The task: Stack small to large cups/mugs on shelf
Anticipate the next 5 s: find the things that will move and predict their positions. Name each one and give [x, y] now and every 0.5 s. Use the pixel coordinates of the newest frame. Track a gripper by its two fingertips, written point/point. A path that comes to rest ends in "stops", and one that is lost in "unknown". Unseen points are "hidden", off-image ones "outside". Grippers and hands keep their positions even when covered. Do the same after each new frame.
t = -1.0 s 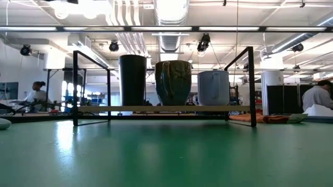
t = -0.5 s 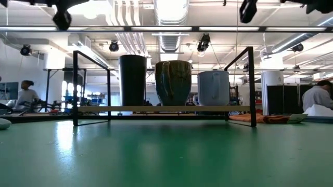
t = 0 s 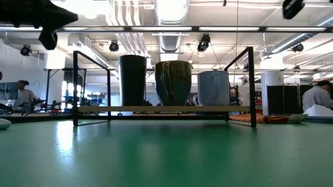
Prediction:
robot's left gripper: [83, 26]/[83, 24] [87, 35]/[86, 34] [90, 37]/[90, 35] [80, 13]/[78, 11] [69, 23]/[68, 21] [67, 42]/[67, 39] [65, 66]/[64, 64] [64, 77]/[63, 76] stops
robot's right gripper: outside outside outside outside outside outside [282, 6]/[281, 7] [278, 35]/[277, 36] stops

